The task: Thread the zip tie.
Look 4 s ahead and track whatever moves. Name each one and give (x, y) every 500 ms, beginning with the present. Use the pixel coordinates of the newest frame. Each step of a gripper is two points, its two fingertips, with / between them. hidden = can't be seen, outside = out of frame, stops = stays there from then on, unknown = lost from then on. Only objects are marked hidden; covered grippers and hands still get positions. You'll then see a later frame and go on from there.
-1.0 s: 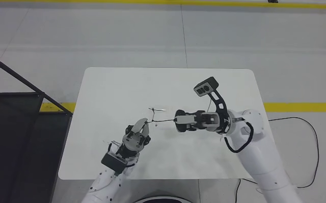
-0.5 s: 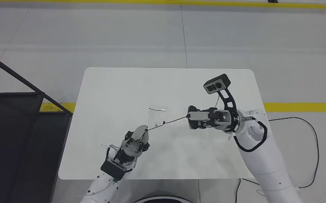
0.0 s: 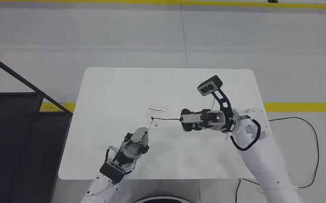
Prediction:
black zip tie: (163, 120) (160, 108) (156, 97) (155, 106) (161, 114) stops
robot's left gripper: (145, 132)/(146, 133) (97, 121)/(136, 141) (85, 112)/(114, 128) (83, 107)/(110, 121) (86, 104)/(111, 115) stops
robot's right gripper: (181, 118)/(180, 119) (167, 118)/(167, 118) (163, 103)/(163, 103) (159, 113)/(159, 113) (164, 120)/(164, 120) (162, 125)/(162, 125) (156, 129)/(162, 124) (151, 130)/(164, 121) (161, 112)/(195, 100)

